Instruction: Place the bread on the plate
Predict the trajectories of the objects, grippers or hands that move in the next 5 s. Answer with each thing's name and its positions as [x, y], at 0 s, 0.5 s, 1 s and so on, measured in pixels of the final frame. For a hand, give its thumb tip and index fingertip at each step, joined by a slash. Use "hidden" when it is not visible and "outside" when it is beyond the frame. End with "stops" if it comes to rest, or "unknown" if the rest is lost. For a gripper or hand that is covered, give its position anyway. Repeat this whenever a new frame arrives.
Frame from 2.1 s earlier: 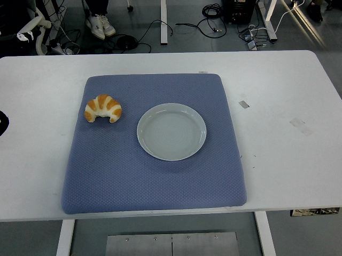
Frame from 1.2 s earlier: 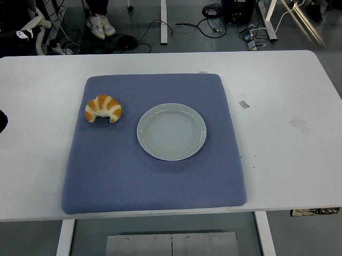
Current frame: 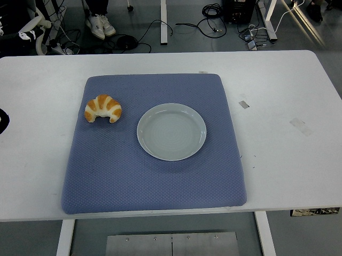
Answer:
white and black robot hand: [42, 31]/[4, 8] [42, 31]/[7, 5] [53, 38]/[16, 2] [78, 59]/[59, 9] [84, 84]/[73, 37] [92, 104]/[89, 61] [89, 106]/[90, 63] [93, 113]/[95, 72] [98, 115]/[100, 79] [102, 118]/[106, 88] [102, 118]/[107, 96]

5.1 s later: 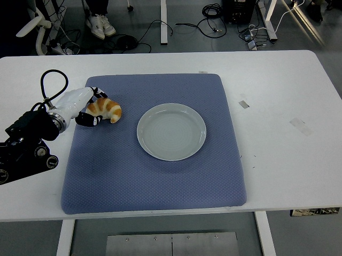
croissant: [104, 110] [101, 110] [104, 109] [112, 101] [133, 93] [158, 100] [165, 117] [165, 132] stops
white and black robot hand: [102, 117]/[107, 97] [98, 111]/[103, 98] [101, 109]/[107, 96] [109, 101]/[114, 89] [129, 93]/[135, 80] [154, 99]/[163, 87] [161, 114]/[171, 98] [157, 117]/[168, 88] [151, 97]/[158, 54] [109, 59]/[99, 16] [71, 45]/[54, 6]

